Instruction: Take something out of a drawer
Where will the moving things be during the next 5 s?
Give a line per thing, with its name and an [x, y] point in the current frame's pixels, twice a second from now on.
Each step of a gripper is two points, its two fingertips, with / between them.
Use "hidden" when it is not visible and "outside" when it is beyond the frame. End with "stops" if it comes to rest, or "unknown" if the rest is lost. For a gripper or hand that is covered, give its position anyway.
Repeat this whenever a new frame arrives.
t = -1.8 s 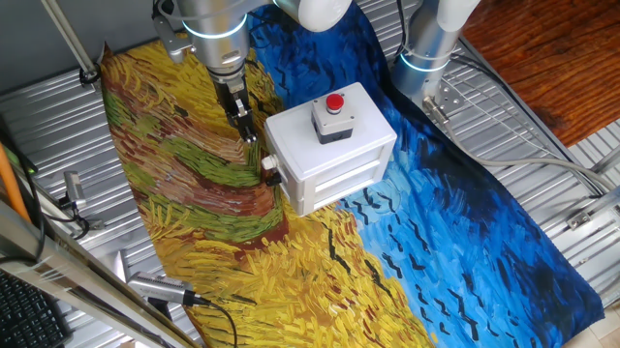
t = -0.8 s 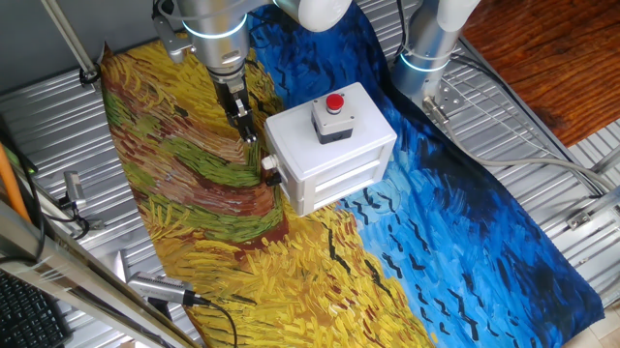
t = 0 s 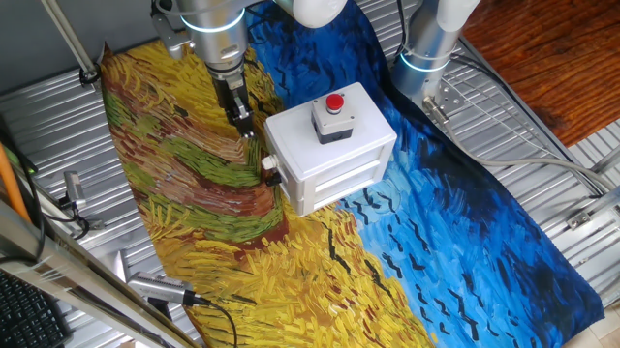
gripper: [244, 137]/[233, 118] [240, 132]/[237, 126] [239, 129]/[239, 129] [239, 129]/[239, 129] [239, 129]/[239, 129] [239, 128]/[239, 128] [238, 126]/[238, 126] [237, 123]/[237, 123] [237, 137]/[237, 137] [245, 158]/[245, 158] [250, 172]/[250, 172]

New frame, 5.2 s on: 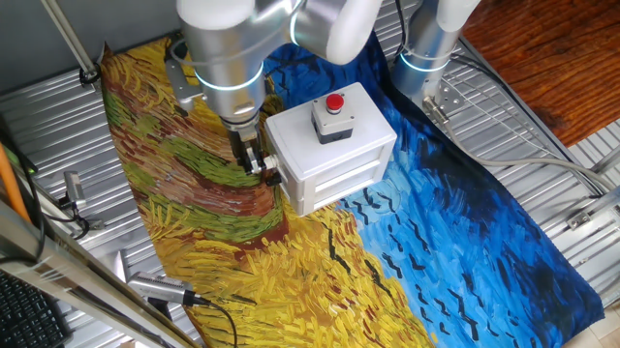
gripper: [250, 171]/[250, 171] [251, 173]/[249, 169] [256, 172]/[249, 159] [261, 169]/[254, 157] [265, 171]/[258, 158] [268, 173]/[261, 160] [269, 172]/[263, 160] [267, 171]/[262, 162] [266, 171]/[261, 163] [261, 173]/[257, 165] [258, 174]/[253, 166]

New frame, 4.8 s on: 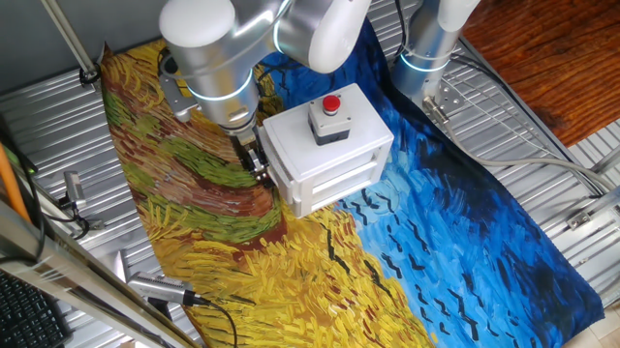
white plastic drawer: [319, 149] [316, 150] [313, 151] [309, 152] [305, 154] [304, 155] [303, 155] stops
gripper: [258, 174]/[254, 166] [256, 175]/[252, 167] [253, 176]/[248, 168] [249, 178]/[244, 170] [245, 180]/[241, 171] [244, 181]/[240, 172] [242, 183]/[237, 174] [239, 185]/[235, 177] stops

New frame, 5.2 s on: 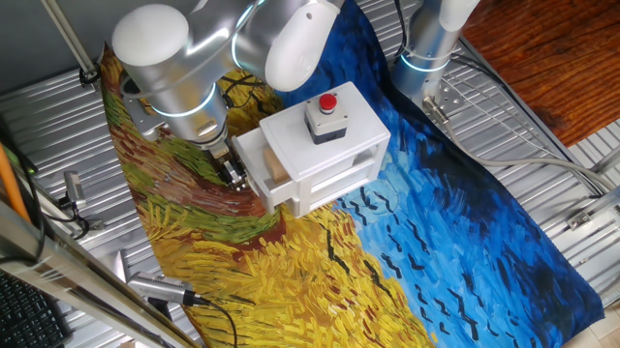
white plastic drawer: [297, 157] [297, 157] [297, 157] [297, 157] [296, 157] [289, 159] [283, 162] [274, 167] [271, 169] [268, 171] [264, 172]
wooden block: [281, 163] [281, 163] [281, 163] [281, 163] [280, 164] [273, 165] [266, 168] [258, 171] [255, 173] [251, 175] [248, 177]
white drawer cabinet: [325, 148] [325, 148] [325, 148] [325, 148] [324, 148] [321, 151] [317, 153] [311, 156] [309, 156] stops
red push button box: [326, 118] [326, 118] [326, 118] [326, 118] [326, 119] [322, 121] [318, 123] [312, 126] [310, 127] stops
gripper: [238, 185]/[233, 177] [238, 185]/[233, 177] [238, 185]/[233, 177] [238, 185]/[233, 177] [238, 185]/[233, 177] [229, 188]/[224, 180] [223, 191]/[218, 183] [213, 196]/[208, 188] [209, 198]/[204, 190] [204, 200]/[200, 192] [201, 203]/[196, 194]

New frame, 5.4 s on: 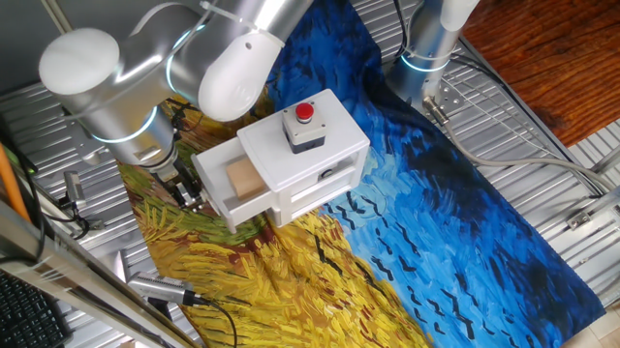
gripper: [198, 205]/[193, 196] [195, 207]/[190, 198] [195, 207]/[190, 198] [195, 207]/[189, 197] [198, 207]/[184, 187] [209, 186]/[198, 173] [231, 176]/[213, 158] [235, 177]/[216, 158] [244, 178]/[219, 156] [250, 179]/[227, 156] [247, 183]/[226, 160]

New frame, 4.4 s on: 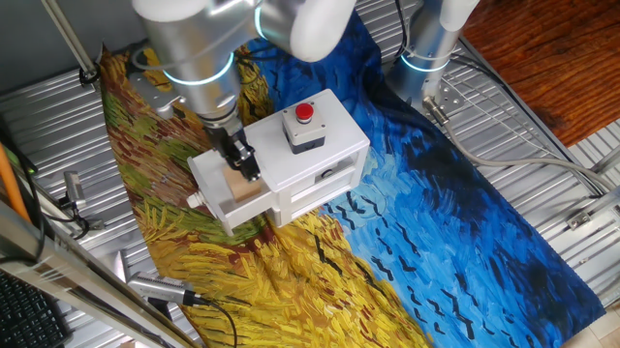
wooden block: [242, 180] [242, 180] [242, 180] [242, 180] [242, 180] [241, 177] [239, 170] [236, 161] [232, 150] stops
gripper: [250, 179]/[227, 156] [247, 183]/[226, 159] [251, 185]/[231, 161] [253, 189]/[233, 164] [252, 189]/[235, 167] [250, 185]/[235, 167] [245, 179]/[230, 160] [244, 161]/[227, 145] [241, 150]/[223, 134] stops

